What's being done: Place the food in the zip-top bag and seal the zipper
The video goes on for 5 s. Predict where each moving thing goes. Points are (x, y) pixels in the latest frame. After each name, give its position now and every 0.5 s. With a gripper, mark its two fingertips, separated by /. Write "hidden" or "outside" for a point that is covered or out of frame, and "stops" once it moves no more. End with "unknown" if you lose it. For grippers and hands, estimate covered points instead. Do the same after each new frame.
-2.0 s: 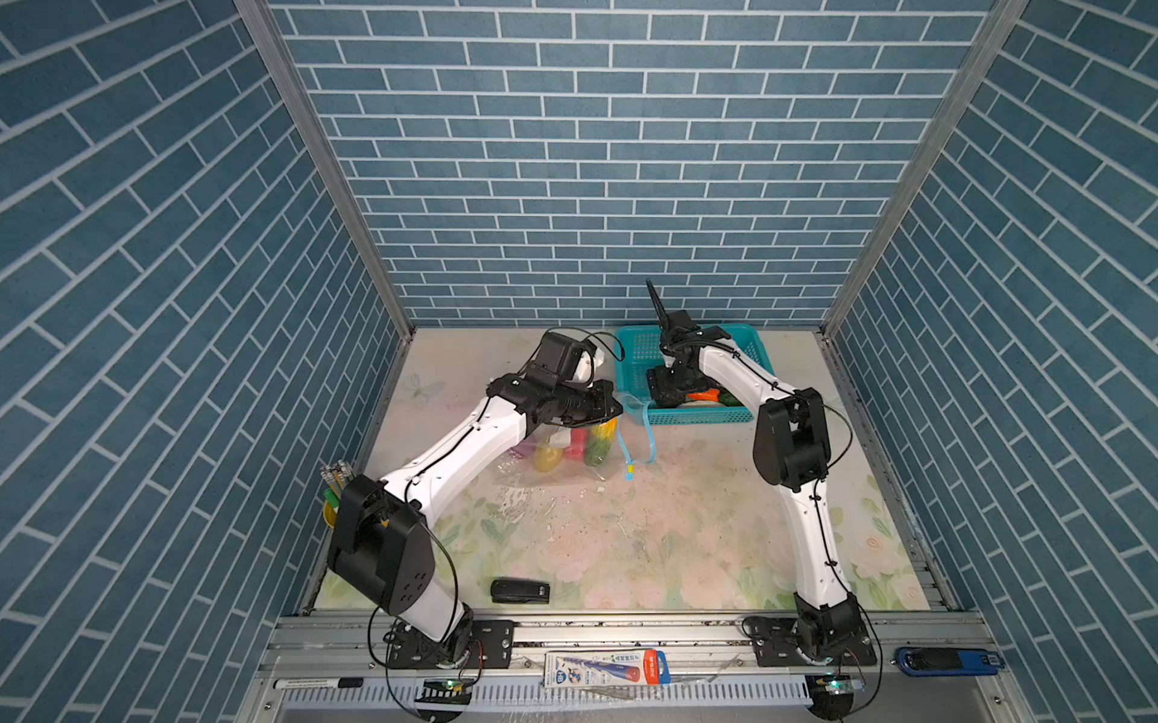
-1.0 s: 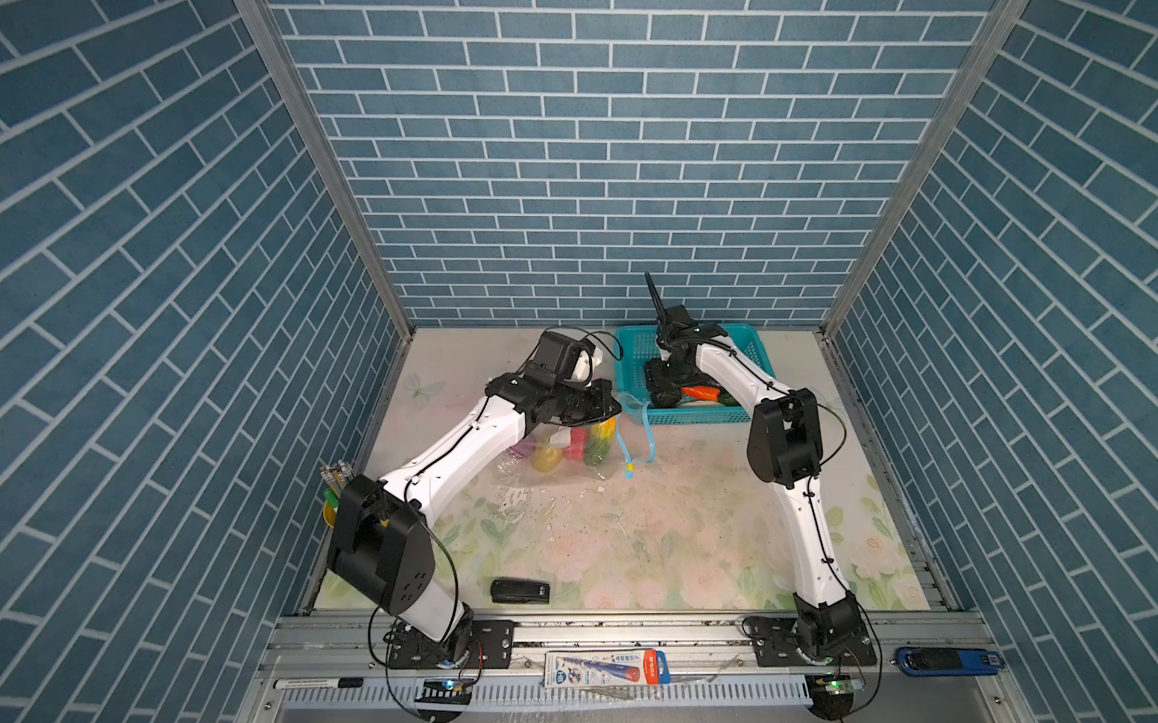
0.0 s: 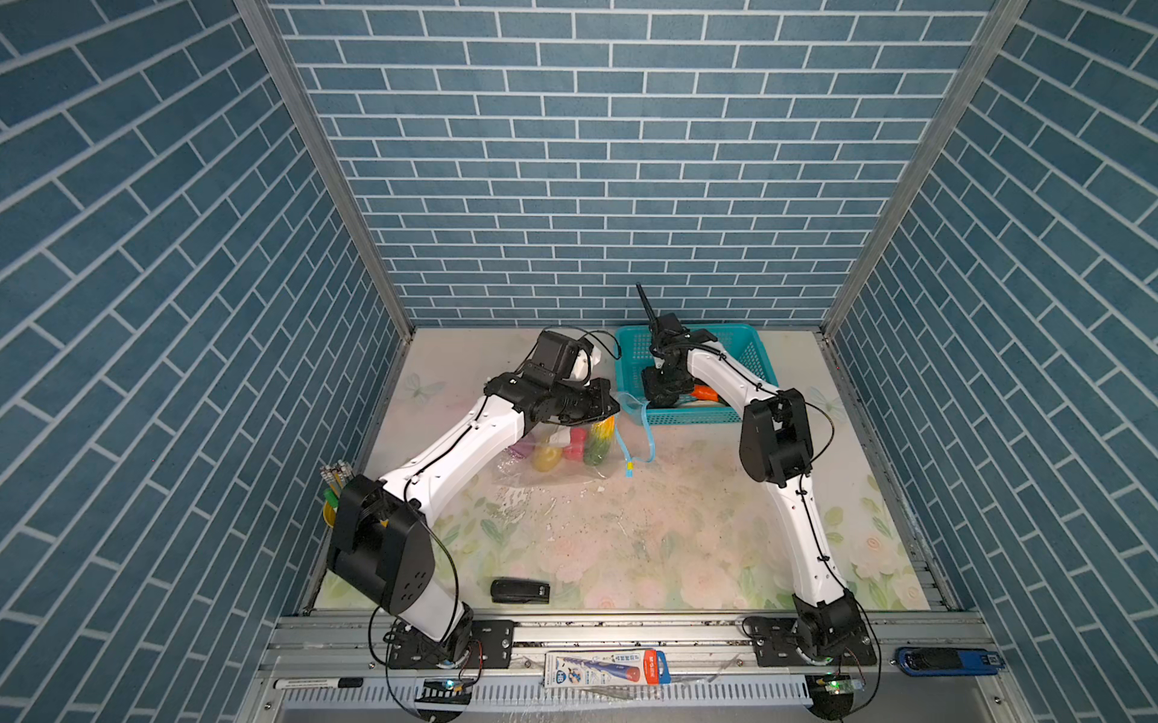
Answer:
dark round avocado: (660, 392) (660, 389) (657, 374) (662, 369) (673, 378) (658, 410) (639, 426) (629, 428) (629, 433) (616, 451) (612, 454)
robot's right gripper: (646, 394)/(670, 390) (645, 391)/(669, 389) (643, 372)/(666, 375) (650, 364)/(673, 368) (661, 373)/(684, 377) (649, 412)/(672, 413) (623, 421)/(644, 422) (611, 426)/(632, 427) (608, 428)/(633, 429) (609, 429)/(632, 430) (644, 440)/(664, 443)

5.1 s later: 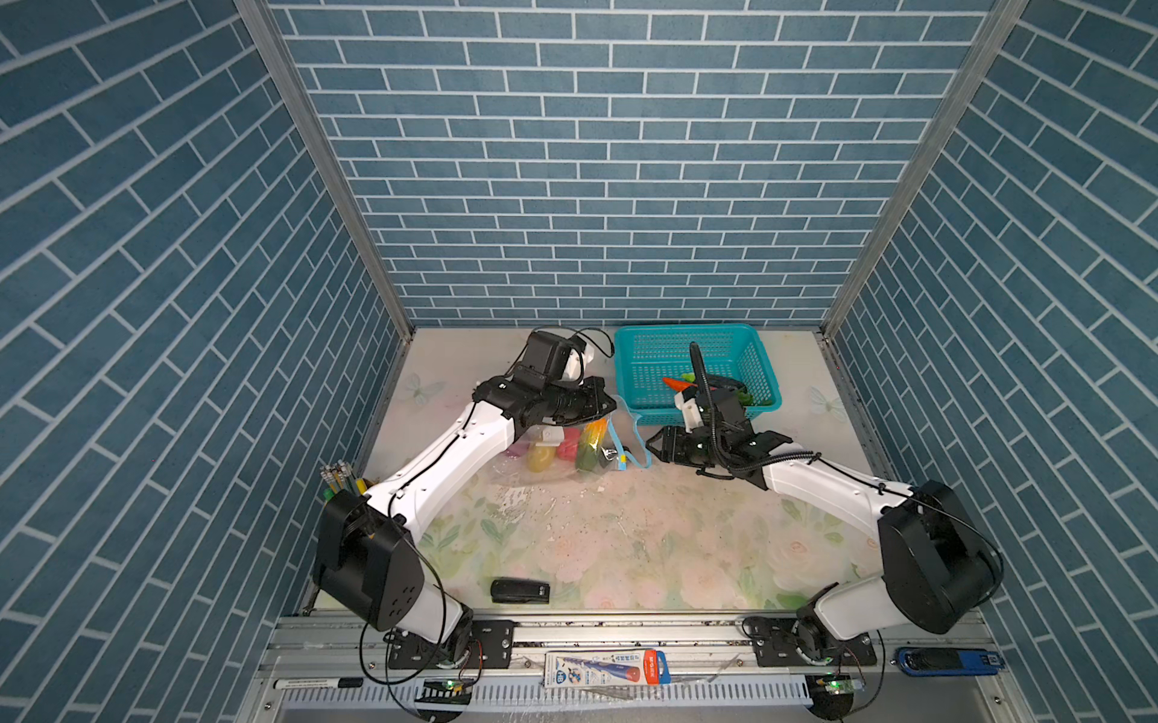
clear zip-top bag: (574, 441) (572, 441) (572, 439) (574, 432) (577, 420) (582, 407) (575, 408) (553, 414) (549, 421) (562, 431) (568, 435)
dark round avocado: (612, 454) (610, 454) (603, 452) (600, 445) (595, 444) (587, 454) (579, 460) (560, 464) stops
robot's left gripper: (615, 405)/(615, 405) (615, 405)/(615, 405) (613, 405)/(613, 405) (605, 394)/(605, 394) (588, 380)/(589, 380) (578, 373)/(578, 373) (566, 371)/(566, 370) (526, 367)/(527, 367) (547, 377)/(547, 377) (595, 402)/(595, 402) (606, 418)/(606, 418)
robot's right gripper: (646, 445)/(665, 449) (641, 446)/(645, 448) (640, 441)/(640, 441) (640, 422)/(640, 422) (635, 398)/(635, 399) (629, 379)/(630, 379) (620, 379)/(620, 379) (582, 371)/(583, 371) (585, 390)/(586, 390) (627, 412)/(627, 412) (657, 409)/(673, 411)

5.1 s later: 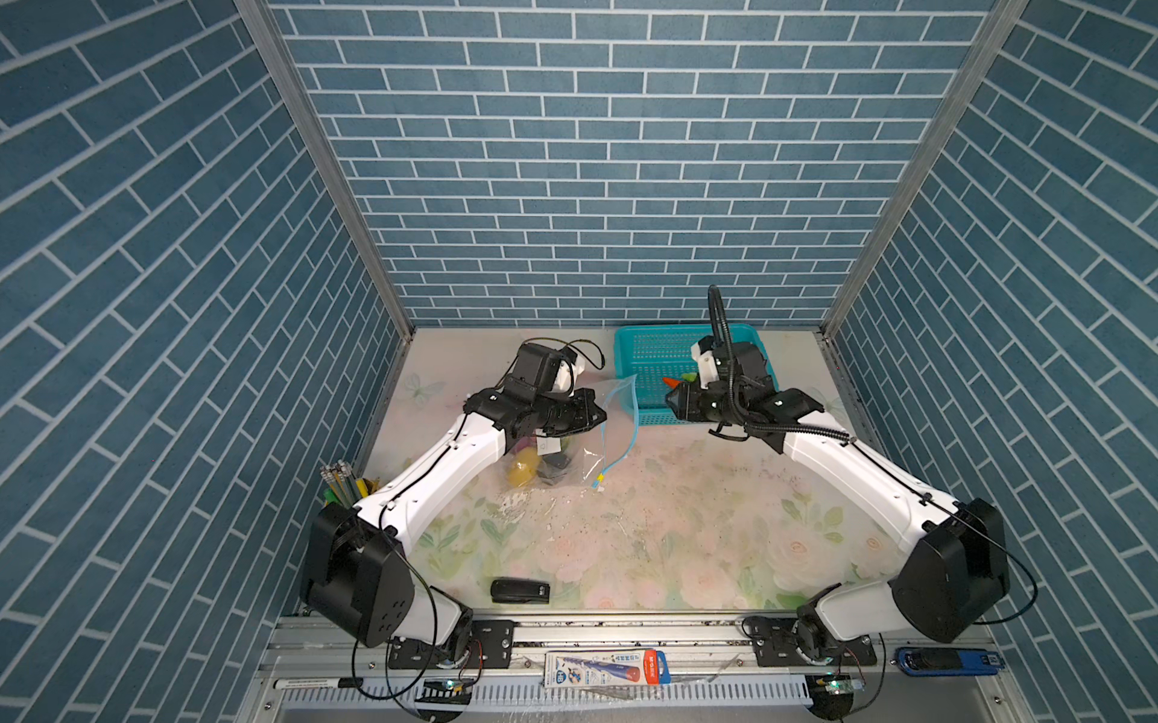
dark eggplant with green stem: (717, 381) (717, 381) (717, 381) (717, 381) (717, 380) (717, 379) (718, 374) (720, 369) (717, 369) (698, 363) (677, 356)
robot's right gripper: (668, 398)/(688, 399) (706, 373)/(729, 370) (708, 378)/(727, 370) (703, 383)/(723, 371) (699, 383)/(719, 367) (697, 379)/(707, 369) (703, 372)/(711, 365) (702, 356)/(711, 349) (700, 347)/(711, 344) (706, 320)/(716, 323) (683, 332)/(692, 336)

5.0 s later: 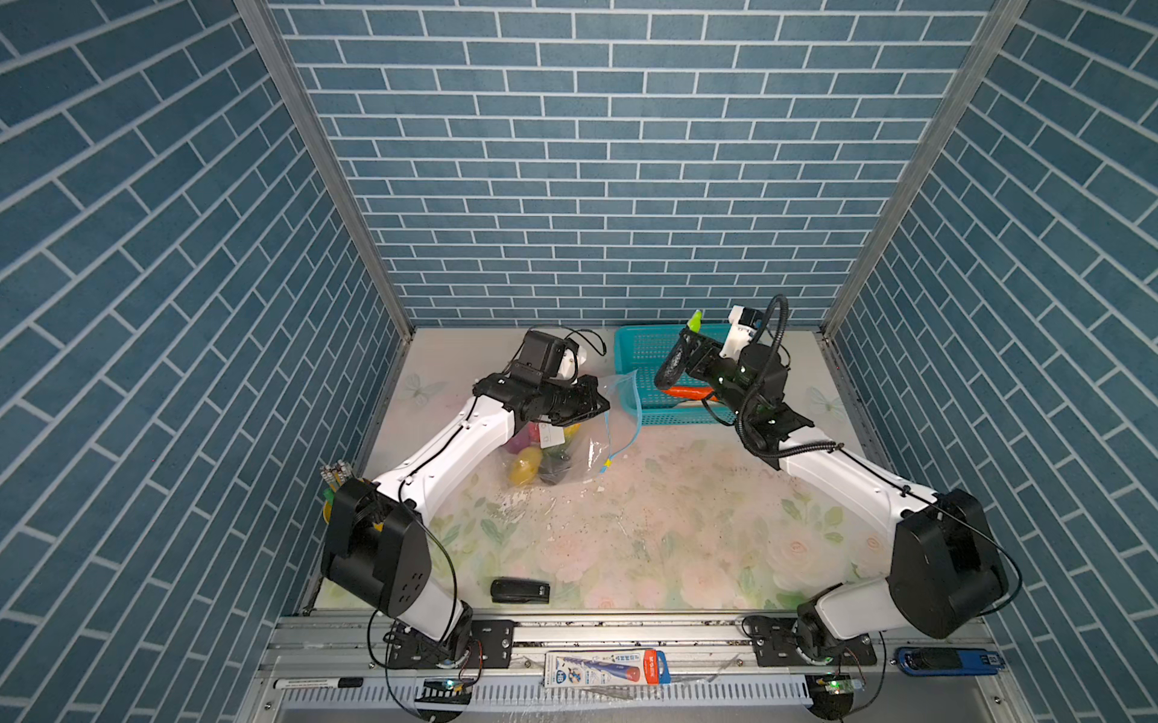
dark eggplant with green stem: (677, 356) (642, 386) (626, 410) (624, 422) (621, 433) (599, 438) (584, 439) stops
robot's right gripper: (683, 332)/(692, 336) (648, 362)/(656, 365) (631, 386)/(640, 389) (627, 398)/(636, 401) (623, 411)/(632, 414) (617, 414)/(629, 418) (616, 416)/(630, 420) (621, 400)/(636, 405) (673, 380)/(692, 381) (705, 362)/(727, 369) (706, 357)/(728, 371)

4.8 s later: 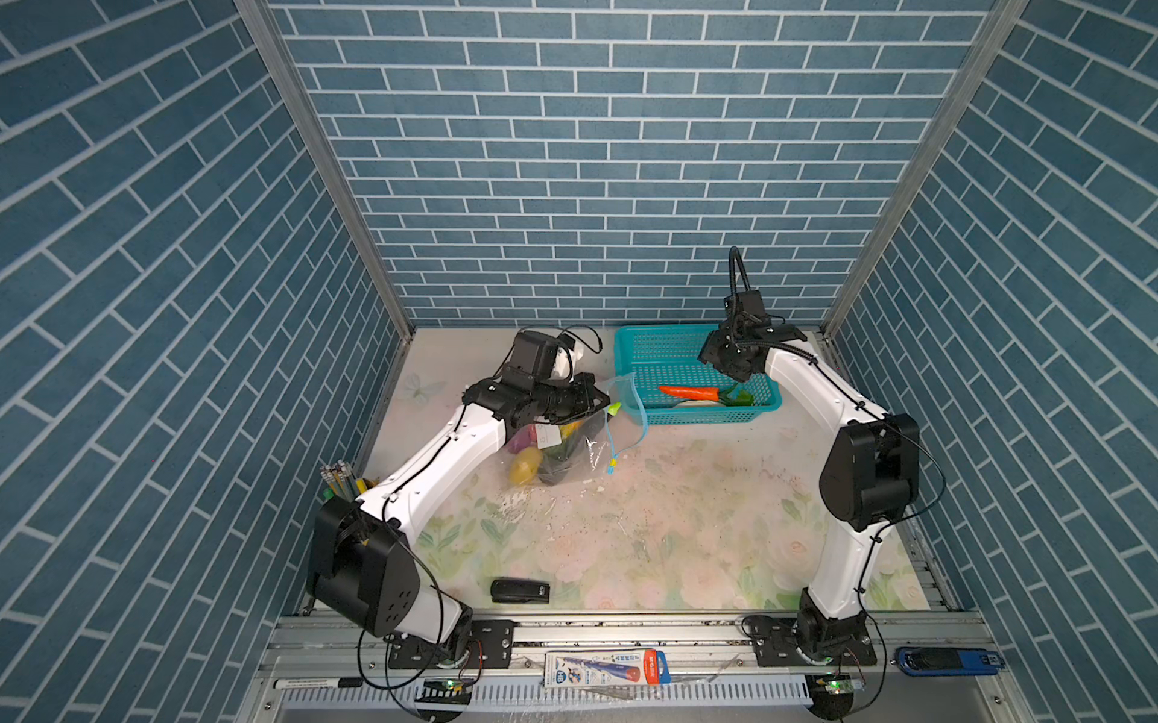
orange carrot with green leaves: (697, 394) (697, 394) (697, 394) (697, 392) (699, 389) (700, 386) (698, 384) (700, 373) (701, 362) (687, 356) (663, 366)
robot's right gripper: (704, 355)/(726, 367) (702, 373)/(723, 388) (698, 379)/(718, 394) (695, 383)/(714, 398) (695, 384)/(709, 395) (695, 381)/(706, 389) (696, 376)/(705, 384) (699, 358)/(708, 365) (705, 345)/(716, 352) (690, 338)/(703, 344) (657, 352)/(671, 356)

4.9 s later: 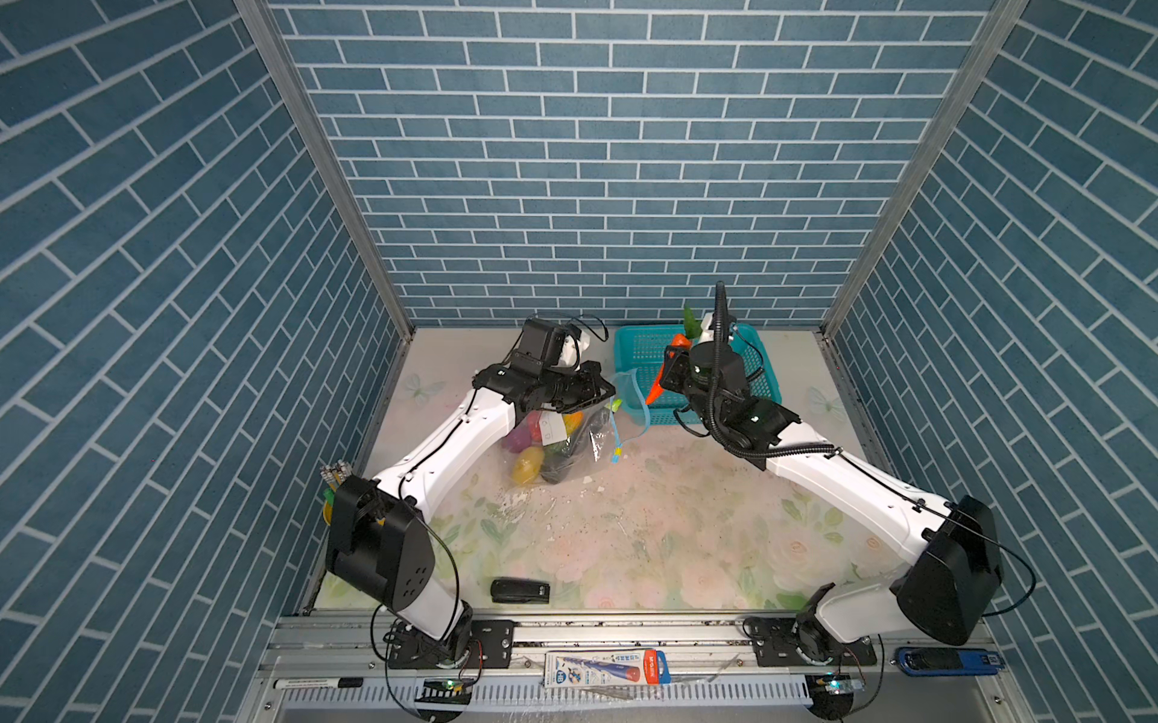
orange carrot with green leaves: (671, 361) (639, 380) (630, 390) (622, 399) (619, 408) (613, 416) (608, 425) (601, 436) (593, 446) stops
robot's right gripper: (668, 349)/(681, 353) (635, 365)/(649, 369) (625, 384)/(638, 388) (616, 388)/(628, 391) (613, 398)/(626, 401) (609, 400)/(624, 404) (604, 409)/(618, 411) (598, 417)/(613, 419) (595, 419)/(614, 422) (601, 410)/(620, 413) (617, 415)/(637, 415)

